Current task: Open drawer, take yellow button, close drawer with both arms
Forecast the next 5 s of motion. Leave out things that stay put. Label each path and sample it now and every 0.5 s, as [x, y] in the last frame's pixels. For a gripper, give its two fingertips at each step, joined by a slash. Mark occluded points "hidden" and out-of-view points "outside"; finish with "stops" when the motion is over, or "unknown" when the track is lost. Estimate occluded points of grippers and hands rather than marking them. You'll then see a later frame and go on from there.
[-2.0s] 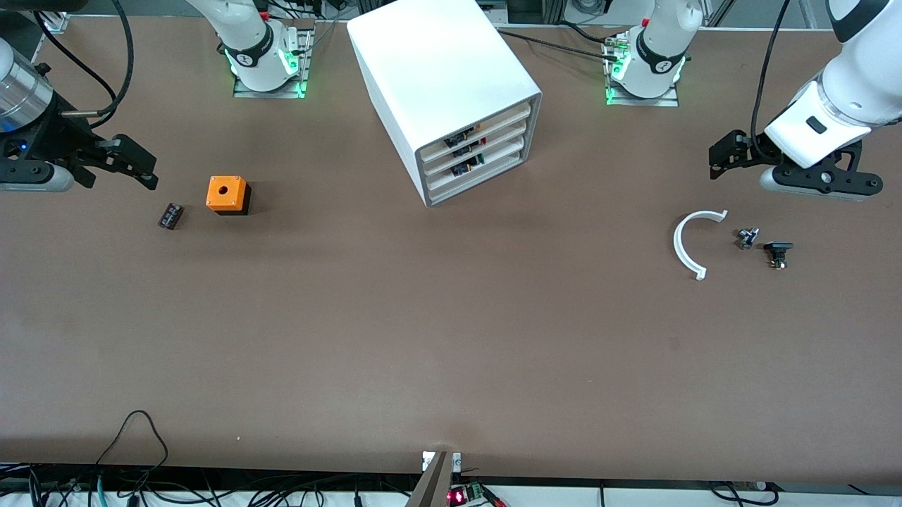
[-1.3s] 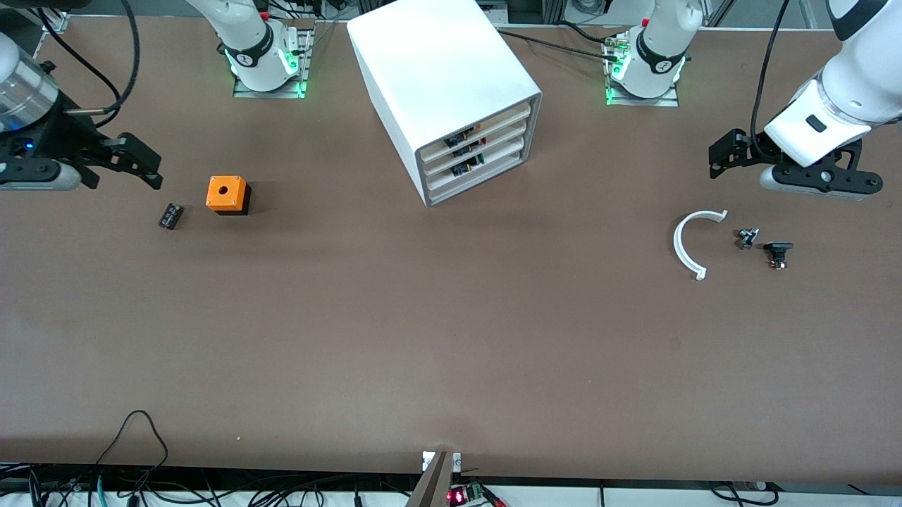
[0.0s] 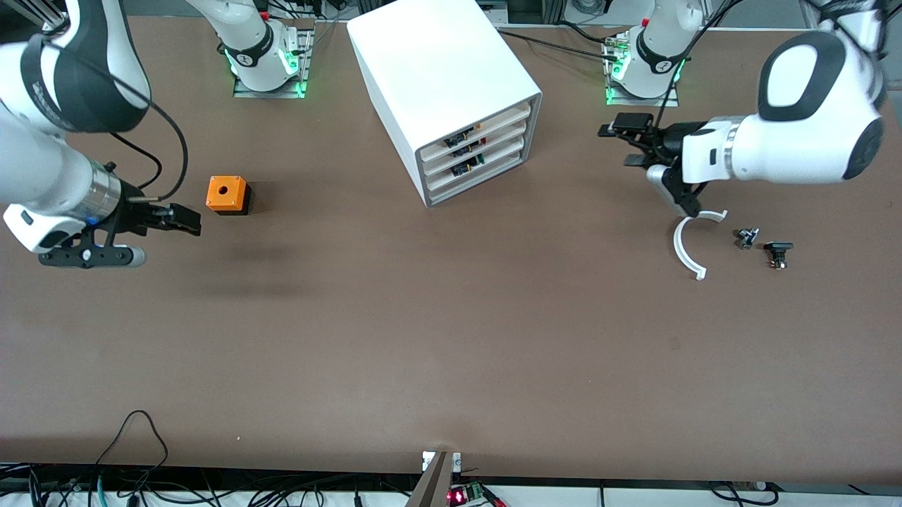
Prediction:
white top drawer: [461, 101] [461, 101] [461, 101] [461, 101] [461, 101] [461, 101] [464, 110] [484, 145] [495, 164] stops
yellow button with black body: [462, 135] [462, 135] [462, 135] [462, 135] [462, 135] [462, 135] [466, 142] [487, 179] [500, 200] [504, 205] [505, 206]
robot's left gripper: [600, 132]/[624, 159] [565, 133]/[573, 163] [526, 121]/[532, 146] [510, 121]/[512, 139] [502, 115]/[503, 129] [499, 118]/[500, 122] [502, 126]/[502, 130] [527, 170]/[527, 174] [545, 192]/[546, 198] [573, 186]/[581, 206] [640, 184]/[666, 208]
robot's right gripper: [146, 231]/[195, 231] [163, 244]/[209, 245] [169, 253]/[213, 258] [192, 254]/[235, 266] [218, 257]/[259, 277] [241, 264]/[277, 292] [294, 257]/[328, 289] [352, 245]/[381, 280] [417, 209]/[443, 247] [466, 199]/[487, 236] [487, 193]/[507, 228]

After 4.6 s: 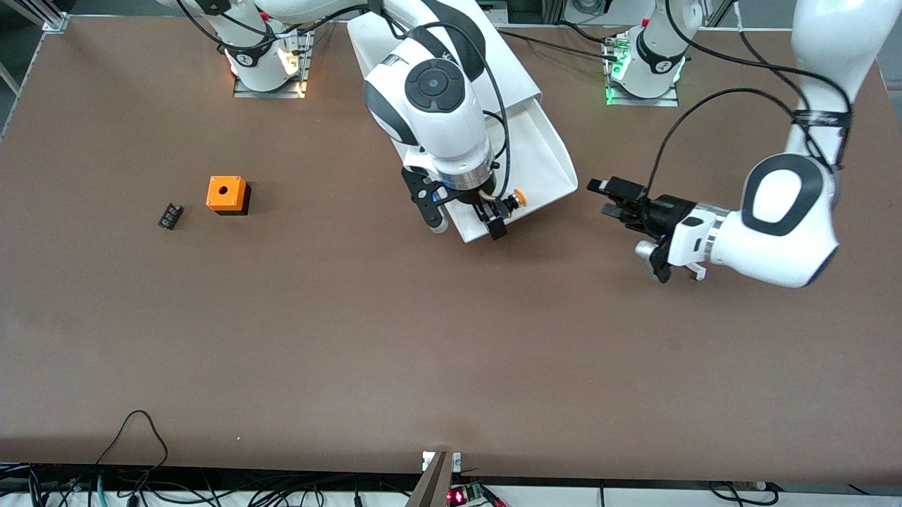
white top drawer: [498, 169] [498, 169] [498, 169] [498, 169] [498, 169] [498, 169] [495, 164] [482, 140] [471, 121] [462, 104] [461, 101]
yellow button with black body: [505, 206] [506, 206] [507, 207] [506, 207] [488, 210] [390, 244] [301, 273] [211, 292] [201, 302] [194, 311] [209, 308]
robot's left gripper: [589, 184]/[602, 206] [653, 184]/[682, 208] [664, 189]/[709, 210] [678, 208]/[731, 227] [645, 241]/[696, 241] [564, 254]/[606, 242] [523, 230]/[560, 214] [498, 194]/[535, 179] [480, 165]/[518, 152] [473, 152]/[511, 140] [472, 148]/[510, 136]
robot's right gripper: [473, 197]/[494, 234] [488, 193]/[507, 228] [493, 205]/[502, 221] [496, 204]/[506, 219] [472, 211]/[486, 225] [376, 249]/[394, 259] [282, 280]/[302, 286] [190, 300]/[210, 302] [177, 315]/[196, 315] [184, 318]/[201, 317] [197, 314]/[213, 314]

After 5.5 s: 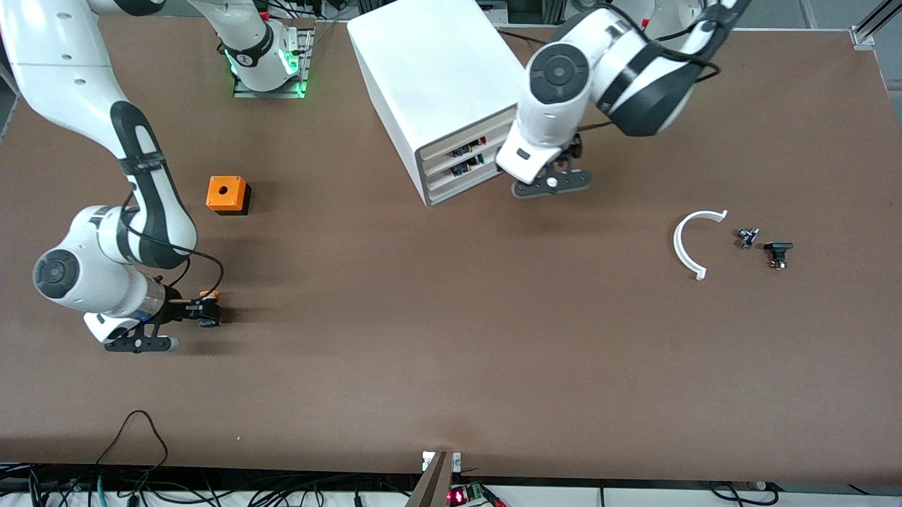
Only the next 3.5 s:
robot's left gripper: [513, 169]/[557, 162] [586, 186]/[639, 189] [697, 192]/[753, 203] [725, 185]/[782, 196] [724, 181]/[781, 190] [721, 175]/[777, 183] stops
robot's right gripper: [181, 316]/[213, 317] [133, 297]/[177, 297] [96, 253]/[145, 253] [59, 186]/[114, 187] [61, 155]/[118, 158] stops

